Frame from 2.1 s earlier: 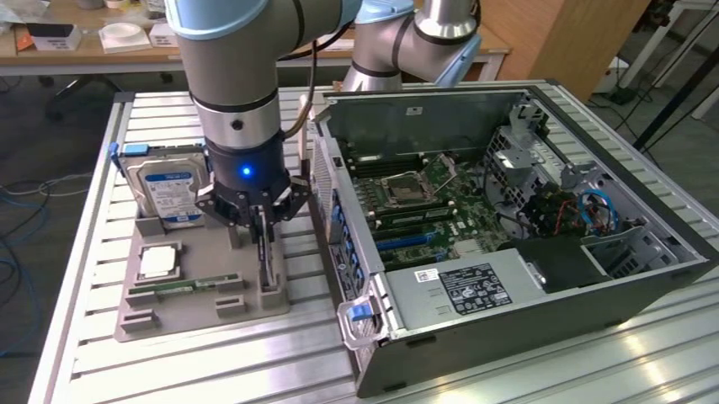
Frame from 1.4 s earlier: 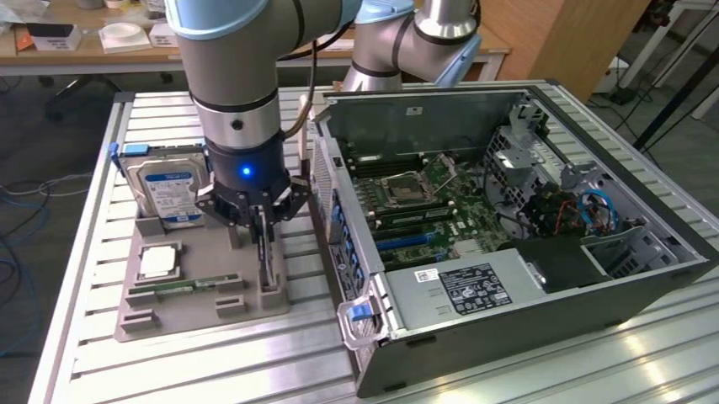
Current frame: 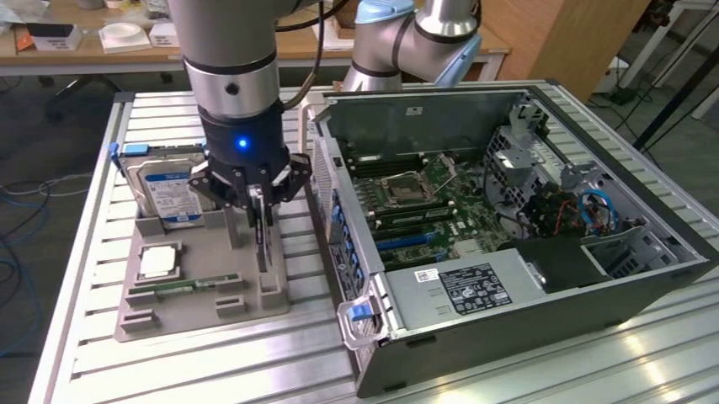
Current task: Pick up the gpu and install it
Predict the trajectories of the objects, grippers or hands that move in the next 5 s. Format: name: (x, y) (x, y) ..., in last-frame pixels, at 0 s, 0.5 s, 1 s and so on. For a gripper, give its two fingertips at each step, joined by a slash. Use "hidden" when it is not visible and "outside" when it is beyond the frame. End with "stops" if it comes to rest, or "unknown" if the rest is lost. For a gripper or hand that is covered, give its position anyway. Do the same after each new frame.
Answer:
graphics card: (262, 230) (262, 230) (262, 230) (262, 230) (258, 222) (255, 211) (254, 201) (253, 192) (252, 184) (251, 178) (250, 172)
gripper: (267, 219)/(254, 220) (267, 218)/(254, 219) (267, 218)/(254, 219) (267, 218)/(254, 219) (263, 215)/(249, 216) (262, 203)/(248, 203) (260, 191)/(246, 192) (260, 183)/(245, 184) (259, 176)/(244, 177) (258, 170)/(243, 170) (257, 165)/(242, 165)

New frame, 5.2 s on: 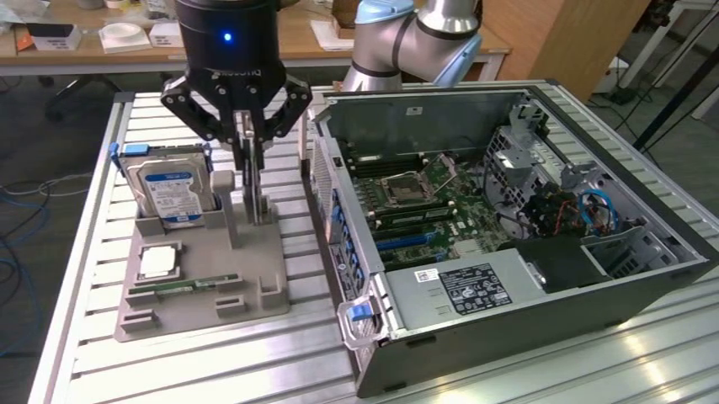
graphics card: (249, 169) (249, 168) (249, 166) (249, 164) (248, 162) (248, 160) (247, 157) stops
gripper: (257, 162)/(241, 163) (256, 158)/(240, 158) (256, 155)/(239, 155) (256, 155)/(239, 155) (256, 155)/(239, 155) (256, 154)/(239, 155) (255, 151)/(239, 151) stops

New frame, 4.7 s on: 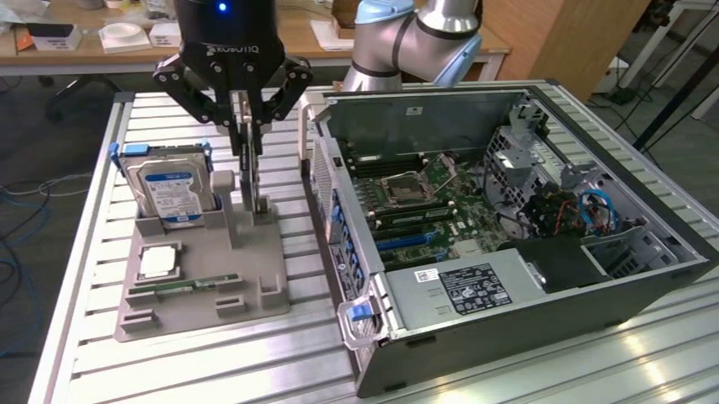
graphics card: (247, 154) (247, 152) (245, 146) (247, 143) (250, 140) (261, 139) (271, 139) (282, 138) (292, 137) (302, 137) (311, 136)
gripper: (255, 147)/(238, 148) (255, 147)/(238, 147) (254, 141)/(237, 141) (253, 135)/(237, 136) (258, 135)/(241, 135) (266, 134)/(249, 135) (275, 134)/(259, 134) (285, 133)/(269, 133) (296, 132)/(280, 132) (306, 131)/(290, 132) (314, 131)/(299, 131)

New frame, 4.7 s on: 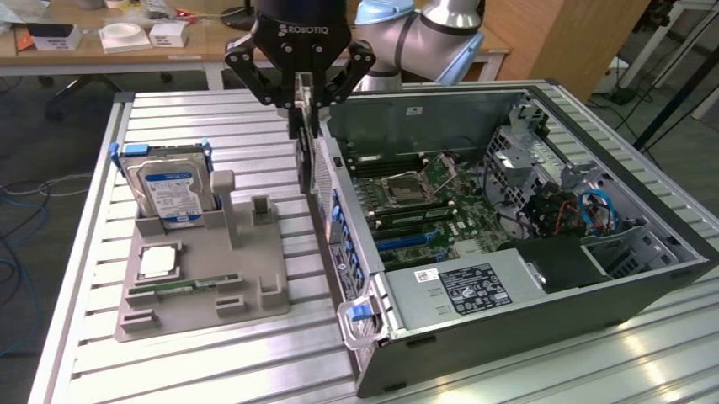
graphics card: (306, 137) (314, 136) (322, 135) (331, 135) (339, 134) (347, 133) (355, 132) (361, 132) (367, 132) (373, 132) (379, 131)
gripper: (309, 131)/(293, 131) (318, 130)/(302, 131) (326, 130)/(310, 130) (334, 129)/(319, 130) (343, 129)/(327, 129) (351, 128)/(336, 128) (358, 127)/(344, 128) (365, 127)/(350, 127) (371, 126)/(357, 127) (377, 126)/(362, 126) (381, 126)/(367, 126)

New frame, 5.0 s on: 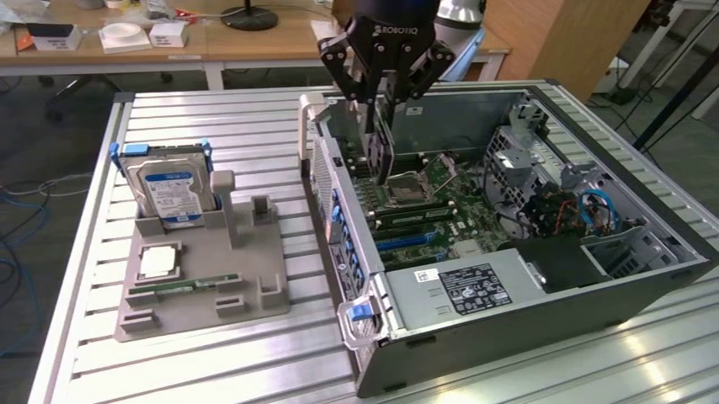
graphics card: (379, 131) (382, 131) (388, 131) (395, 130) (405, 129) (409, 129) (412, 129) (419, 128) (426, 128) (433, 127) (440, 127)
gripper: (381, 126)/(367, 126) (385, 125)/(371, 126) (389, 125)/(375, 125) (398, 124)/(384, 125) (408, 124)/(394, 124) (414, 123)/(400, 123) (414, 123)/(401, 123) (423, 122)/(409, 123) (429, 122)/(416, 122) (437, 121)/(424, 122) (444, 121)/(431, 121)

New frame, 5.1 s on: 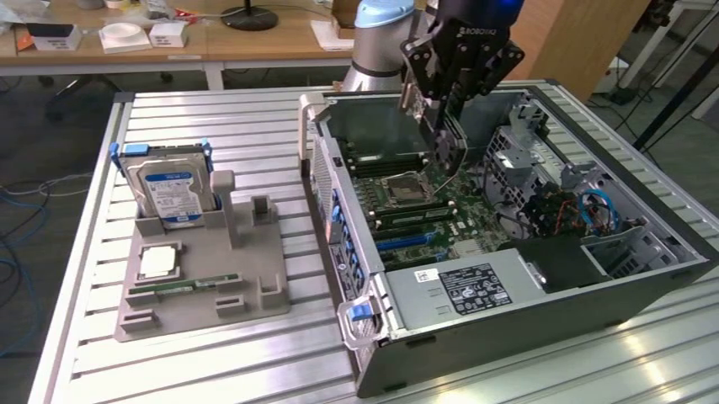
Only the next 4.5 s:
graphics card: (443, 127) (447, 126) (452, 125) (458, 125) (464, 125) stops
gripper: (445, 121)/(433, 121) (451, 120)/(438, 121) (457, 120)/(444, 120) (463, 119)/(451, 120) (470, 119)/(458, 119) stops

